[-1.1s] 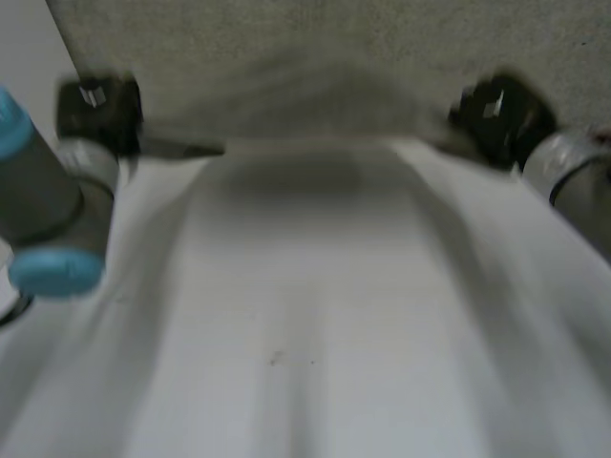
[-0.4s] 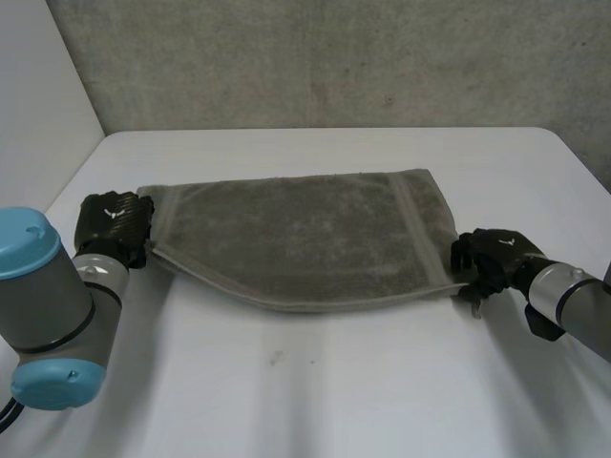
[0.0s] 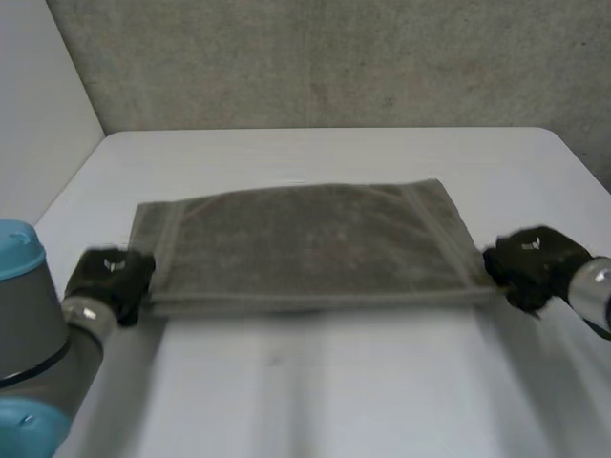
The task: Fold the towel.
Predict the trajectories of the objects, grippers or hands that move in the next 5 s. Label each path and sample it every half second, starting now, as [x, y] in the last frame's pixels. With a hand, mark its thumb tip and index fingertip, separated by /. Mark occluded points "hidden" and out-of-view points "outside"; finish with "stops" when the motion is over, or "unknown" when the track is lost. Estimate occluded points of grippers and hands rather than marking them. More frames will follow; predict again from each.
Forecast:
grey towel: [307, 250] [329, 301] [315, 271] [315, 273] [315, 273] [410, 285] [377, 289] [340, 289] [330, 289] [306, 290] [303, 299]
left robot hand: [145, 302]/[151, 286] [160, 269]/[168, 256] [175, 221]/[180, 206] [194, 233]/[206, 154] [195, 277]/[209, 185] [188, 283]/[201, 188] [184, 281]/[196, 183] [223, 286]/[238, 193] [250, 295]/[266, 205] [221, 296]/[234, 199] [226, 274]/[236, 176]
right robot hand: [498, 290]/[488, 268] [489, 272]/[477, 258] [440, 208]/[429, 195] [486, 270]/[458, 212] [499, 284]/[482, 253] outside [250, 277]/[236, 301] [338, 308]/[316, 281] [382, 317]/[355, 260] [293, 276]/[268, 246] [312, 290]/[275, 216]

